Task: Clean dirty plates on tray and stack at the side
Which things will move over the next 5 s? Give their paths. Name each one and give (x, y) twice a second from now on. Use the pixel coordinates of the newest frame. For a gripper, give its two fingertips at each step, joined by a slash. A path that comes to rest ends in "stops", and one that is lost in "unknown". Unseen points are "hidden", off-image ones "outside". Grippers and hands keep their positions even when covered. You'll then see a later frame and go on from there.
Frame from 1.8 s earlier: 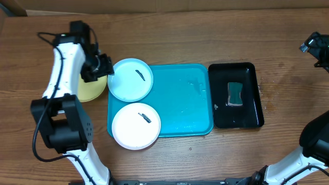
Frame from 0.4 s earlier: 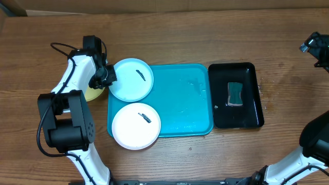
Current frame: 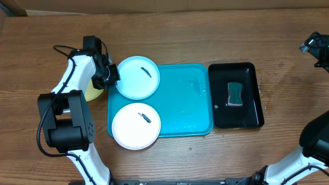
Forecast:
light blue plate: (137, 78) (156, 83) (172, 89) (178, 93) (180, 94) stops
robot's left gripper: (116, 84)/(116, 84) (132, 85)/(132, 85) (150, 90)/(151, 90) (156, 92)/(156, 92) (154, 94)/(161, 93) (157, 99)/(161, 99) (157, 97)/(158, 97) (155, 95)/(160, 95) (151, 93)/(156, 92) (154, 92)/(159, 91) (157, 93)/(163, 93)
robot's right gripper: (302, 49)/(325, 65) (302, 49)/(325, 65) (302, 49)/(325, 65) (302, 49)/(325, 65) (302, 49)/(325, 65) (302, 49)/(325, 65) (302, 49)/(325, 65) (302, 49)/(325, 65) (291, 51)/(307, 66) (246, 81)/(263, 86) (226, 94)/(240, 95)

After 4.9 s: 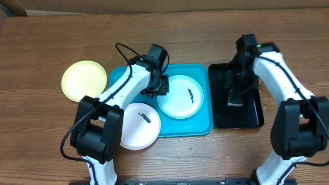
robot's right gripper: (227, 92)/(242, 93) (227, 96)/(241, 96) (232, 98)/(236, 98) (229, 98)/(239, 98) stops

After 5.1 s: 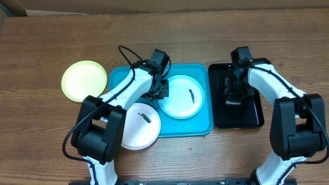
green sponge: (234, 94) (234, 94) (234, 94) (234, 93) (234, 92) (235, 91) (236, 88) (235, 89) (235, 87) (235, 87) (223, 83)
robot's right gripper: (227, 97)/(240, 98) (228, 95)/(240, 96) (233, 97)/(234, 97) (234, 96)/(234, 96) (234, 96)/(234, 96) (235, 93)/(235, 93) (233, 90)/(233, 90) (234, 88)/(234, 88) (235, 91)/(235, 91) (233, 97)/(233, 97) (231, 87)/(231, 87)

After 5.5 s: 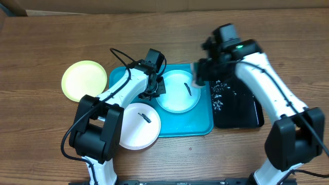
light blue plate: (178, 91) (178, 91) (178, 91) (178, 91) (177, 91) (177, 91) (177, 91) (177, 91) (177, 91) (181, 86) (190, 73)
green sponge: (197, 75) (188, 85) (190, 86) (193, 86) (203, 82) (214, 78) (227, 80) (231, 88) stops
robot's left gripper: (154, 94)/(154, 94) (154, 94)/(154, 94) (154, 94)/(154, 94) (154, 94)/(154, 94) (153, 95)/(153, 95) (153, 94)/(153, 94) (153, 94)/(153, 94) (153, 95)/(154, 94) (150, 96)/(156, 95) (153, 95)/(153, 95) (152, 68)/(152, 68)
robot's right gripper: (197, 78)/(197, 78) (188, 86)/(188, 86) (193, 89)/(193, 89) (192, 89)/(192, 89) (179, 97)/(179, 97) (193, 75)/(193, 75) (230, 83)/(230, 83) (225, 92)/(239, 92) (254, 67)/(272, 73) (271, 65)/(294, 77) (271, 65)/(294, 77)

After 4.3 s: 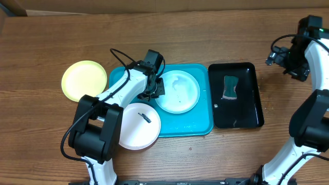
light blue plate: (177, 91) (187, 78) (196, 65) (221, 70) (245, 78) (246, 76) (241, 73) (227, 73) (198, 69) (122, 60) (71, 74)
robot's left gripper: (154, 95)/(154, 95) (150, 80)/(150, 80) (167, 60)/(167, 60) (204, 68)/(204, 68) (226, 73)/(226, 73) (230, 70)/(231, 71) (230, 70)/(230, 70) (212, 69)/(212, 70) (174, 69)/(175, 69) (98, 67)/(98, 67) (46, 90)/(46, 90)

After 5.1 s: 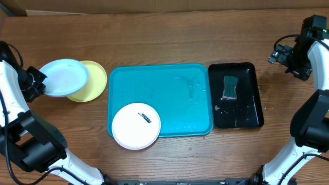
light blue plate: (63, 78) (59, 80) (72, 77) (81, 79) (84, 81) stops
white plate: (136, 126) (136, 126) (136, 126) (136, 126) (136, 126) (136, 126) (136, 126) (138, 127) (141, 128) (143, 126) (143, 125)
robot's left gripper: (42, 92)/(42, 92) (37, 93)/(37, 93) (55, 90)/(55, 90) (56, 95)/(68, 81) (69, 100)/(86, 84) (106, 138)/(121, 126) (110, 142)/(121, 133) (111, 147)/(119, 140) (120, 140)/(120, 140) (125, 122)/(130, 117) (121, 130)/(128, 125)

